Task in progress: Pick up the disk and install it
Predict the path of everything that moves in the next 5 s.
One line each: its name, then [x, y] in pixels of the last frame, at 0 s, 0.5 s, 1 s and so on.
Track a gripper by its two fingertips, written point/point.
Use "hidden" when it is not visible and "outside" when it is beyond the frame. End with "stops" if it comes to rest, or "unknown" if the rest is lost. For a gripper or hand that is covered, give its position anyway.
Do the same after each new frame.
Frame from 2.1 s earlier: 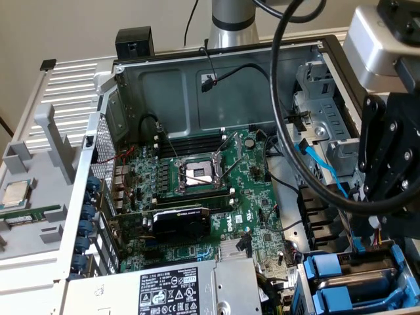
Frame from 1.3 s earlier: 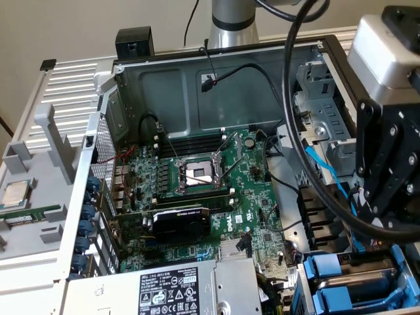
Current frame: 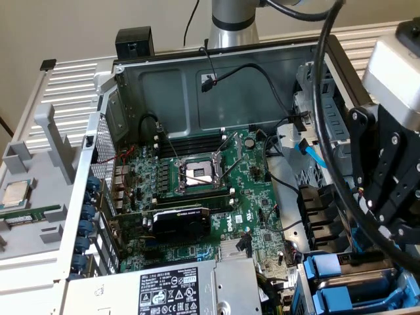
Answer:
black robot gripper: [358, 242]/[365, 247] [358, 244]/[365, 249] [358, 246]/[365, 250] [358, 247]/[365, 252] [359, 247]/[366, 252] [361, 249]/[368, 253] [363, 251]/[370, 254] [366, 255]/[374, 257] stops

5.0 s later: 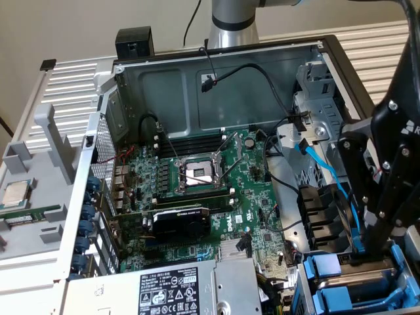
black robot gripper: [367, 253]/[375, 255] [368, 253]/[376, 256] [369, 253]/[377, 255] [369, 252]/[377, 254] [368, 249]/[376, 251] [368, 247]/[376, 249] [368, 246]/[376, 248] [369, 245]/[376, 247] [369, 243]/[377, 245] stops

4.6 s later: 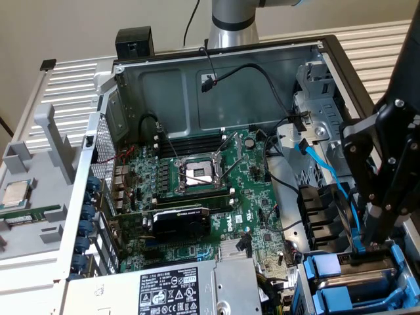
black robot gripper: [370, 242]/[378, 243] [370, 240]/[378, 242] [369, 239]/[377, 241] [369, 239]/[377, 241] [369, 239]/[377, 241] [370, 238]/[377, 240] [370, 237]/[378, 239] [369, 235]/[377, 237] [368, 234]/[376, 236] stops

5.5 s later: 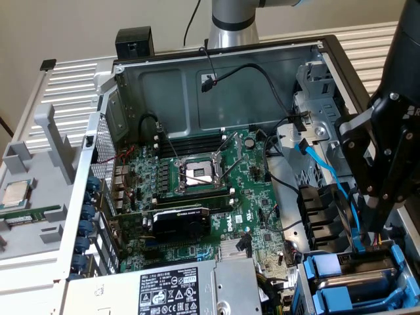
black robot gripper: [367, 232]/[375, 234] [367, 232]/[375, 234] [367, 232]/[375, 234] [366, 234]/[374, 236] [364, 237]/[372, 239] [362, 240]/[370, 242] [360, 243]/[368, 245] [359, 247]/[367, 249] [359, 250]/[367, 252] [359, 253]/[367, 255] [359, 254]/[367, 256]

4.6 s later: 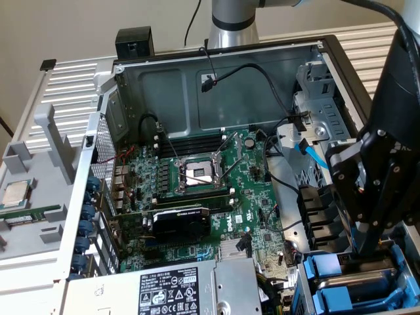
black robot gripper: [359, 254]/[367, 256] [359, 255]/[367, 257] [359, 255]/[367, 257] [358, 255]/[366, 257] [358, 255]/[366, 257] [357, 254]/[365, 256] [357, 254]/[365, 256] [357, 254]/[365, 256] [358, 252]/[366, 254] [362, 247]/[369, 248] [365, 238]/[372, 240]

